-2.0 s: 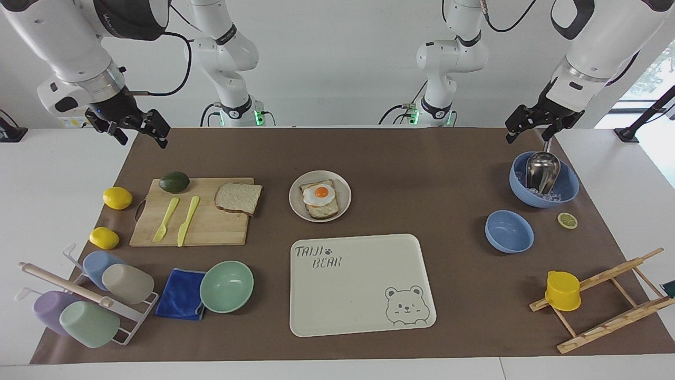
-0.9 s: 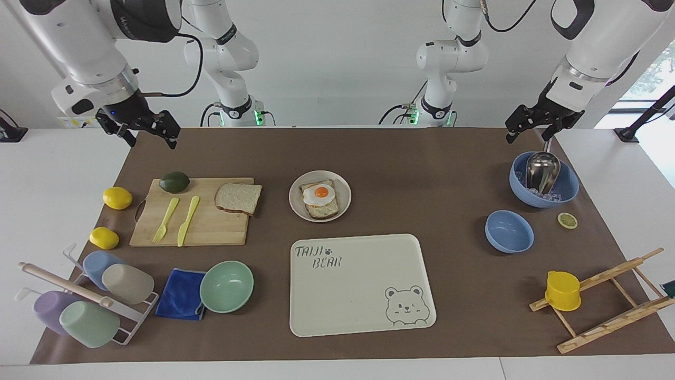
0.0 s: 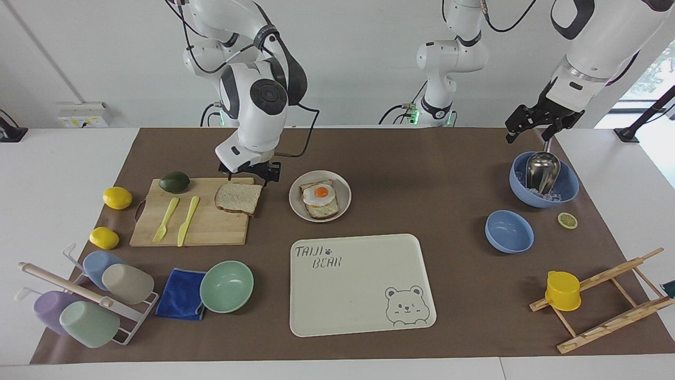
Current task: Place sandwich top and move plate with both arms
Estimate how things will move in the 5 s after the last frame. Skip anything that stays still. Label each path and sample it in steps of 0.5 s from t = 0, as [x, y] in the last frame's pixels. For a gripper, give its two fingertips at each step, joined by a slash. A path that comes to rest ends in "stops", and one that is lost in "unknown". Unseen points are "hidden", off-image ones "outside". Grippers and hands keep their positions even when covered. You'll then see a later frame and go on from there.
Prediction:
plain bread slice: [238, 198] [238, 198] [237, 198] [237, 198] [236, 198] [241, 195] [269, 186] [306, 190] [310, 197] stops
robot's right gripper: [237, 183]/[267, 189] [244, 189]/[270, 198] [241, 190]/[266, 199] [242, 192]/[264, 200] [244, 193]/[260, 199] [246, 193]/[250, 194] [280, 174]/[283, 175] [312, 182]/[315, 183] [317, 186]/[320, 187] [323, 189]/[326, 189] [328, 189]/[345, 191]

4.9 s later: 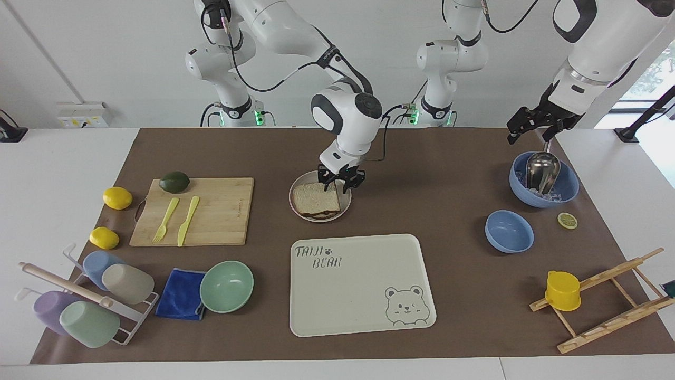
plain bread slice: [315, 197] [315, 197] [315, 197] [315, 197] [315, 197] [315, 197] [315, 197] [315, 197] [317, 199] [327, 206] [372, 238]
round beige plate: [320, 196] [320, 196] [320, 196] [320, 196] [320, 196] [320, 196] [320, 196] [320, 196] [321, 197] [329, 203] [370, 232]
bread slice with fried egg: [320, 198] [320, 198] [320, 198] [320, 198] [320, 198] [320, 198] [320, 198] [320, 198] [320, 201] [329, 206] [369, 234]
robot's left gripper: [513, 141]/[545, 138] [511, 141]/[543, 138] [480, 147]/[510, 147] [408, 161]/[435, 163] [362, 195]/[387, 194] [351, 202]/[376, 202] [347, 197]/[368, 197] [345, 194]/[355, 194] [349, 194]/[350, 194] [362, 194]/[362, 194] [404, 220]/[404, 220]
robot's right gripper: [326, 189]/[343, 191] [311, 193]/[334, 197] [209, 180]/[243, 188] [179, 142]/[213, 150] [157, 140]/[192, 145] [144, 135]/[179, 138] [130, 134]/[166, 138] [125, 134]/[161, 136] [118, 140]/[154, 142] stops

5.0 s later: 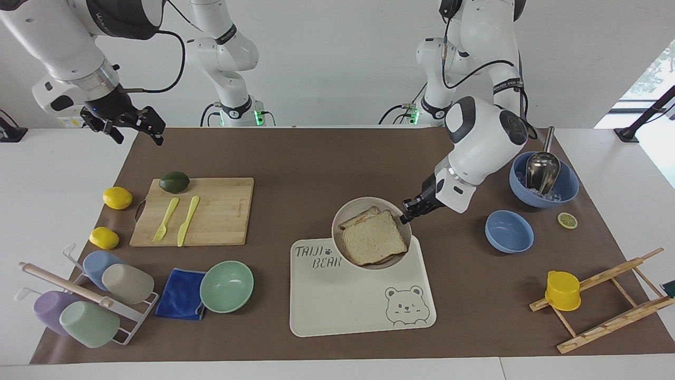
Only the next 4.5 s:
plain bread slice: [373, 239] [371, 270] [368, 285] stops
round beige plate: [371, 232] [369, 263] [367, 281] stops
bread slice with fried egg: [370, 234] [368, 265] [366, 282] stops
robot's left gripper: [404, 221]/[405, 221] [402, 261]/[403, 261] [394, 264]/[395, 264] [390, 265]/[405, 259] [436, 243]/[459, 234] [479, 187]/[508, 181] [501, 136]/[533, 134] [493, 128]/[525, 128] [499, 143]/[532, 142] [504, 138]/[539, 137]

